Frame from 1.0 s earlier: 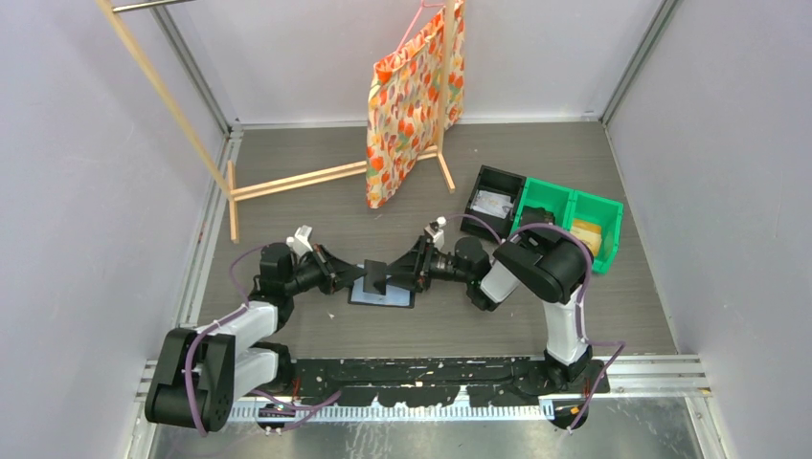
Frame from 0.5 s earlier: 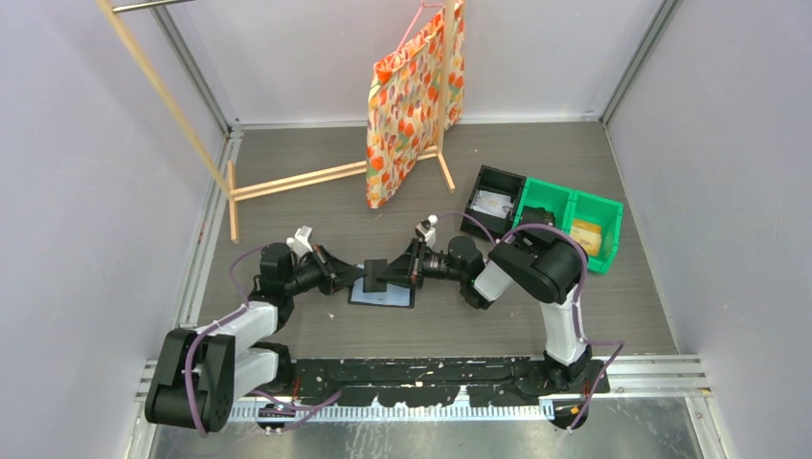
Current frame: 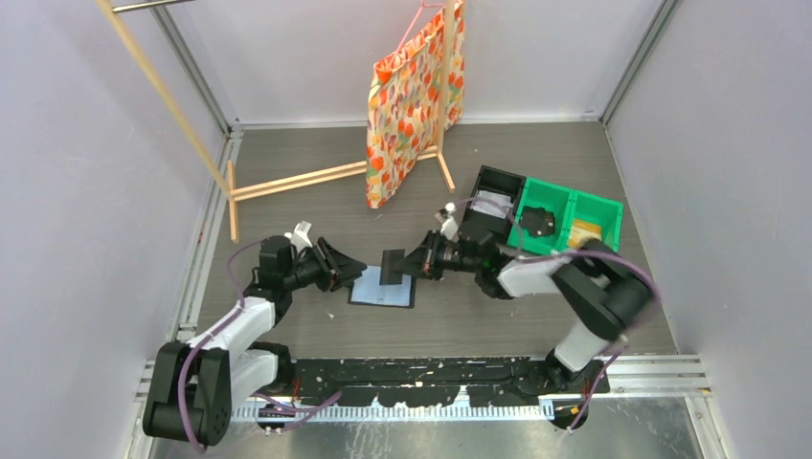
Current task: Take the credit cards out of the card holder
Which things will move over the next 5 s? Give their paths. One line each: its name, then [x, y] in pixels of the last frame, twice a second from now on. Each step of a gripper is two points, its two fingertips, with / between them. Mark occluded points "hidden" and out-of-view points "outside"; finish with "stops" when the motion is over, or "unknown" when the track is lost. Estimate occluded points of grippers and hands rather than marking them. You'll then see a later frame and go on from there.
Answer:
black credit card: [392, 266] hidden hidden hidden hidden hidden hidden hidden hidden [537, 222] [537, 222]
robot's left gripper: [361, 272]/[365, 265] [358, 272]/[363, 264] [358, 273]/[363, 265] [360, 274]/[364, 266] [360, 273]/[364, 265] [360, 273]/[364, 266] [360, 273]/[364, 266] [357, 276]/[362, 268] [352, 280]/[359, 273] [349, 289]/[356, 282] [348, 292]/[355, 284]
robot's right gripper: [393, 268]/[393, 268] [494, 212]/[494, 212] [538, 218]/[538, 218] [544, 207]/[544, 206] [546, 209]/[546, 209] [540, 216]/[543, 212] [539, 223]/[547, 214] [528, 193]/[563, 170] [440, 244]/[473, 246] [392, 279]/[420, 285] [382, 282]/[404, 290]

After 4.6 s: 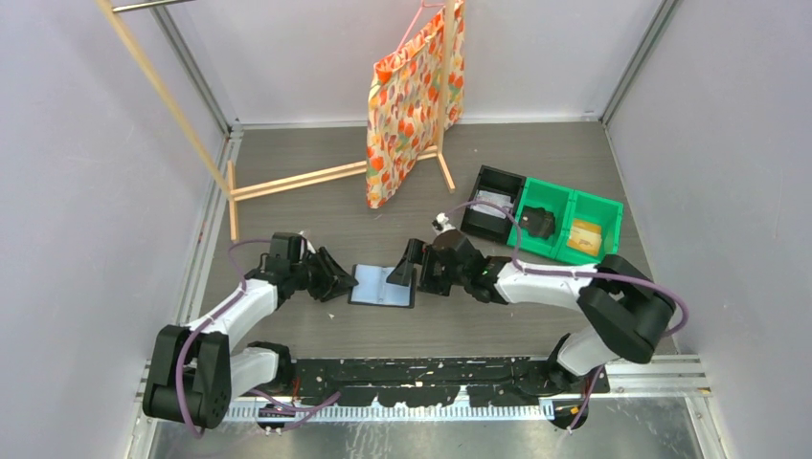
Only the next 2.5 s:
robot's left gripper: [349, 289]/[356, 282] [348, 293]/[355, 285] [348, 293]/[355, 286] [348, 293]/[355, 286] [347, 281]/[354, 274] [331, 249]/[340, 243]
robot's right gripper: [389, 279]/[417, 287] [383, 284]/[402, 290] [386, 285]/[387, 285] [371, 282]/[380, 285] [389, 265]/[410, 266] [443, 238]/[483, 238]

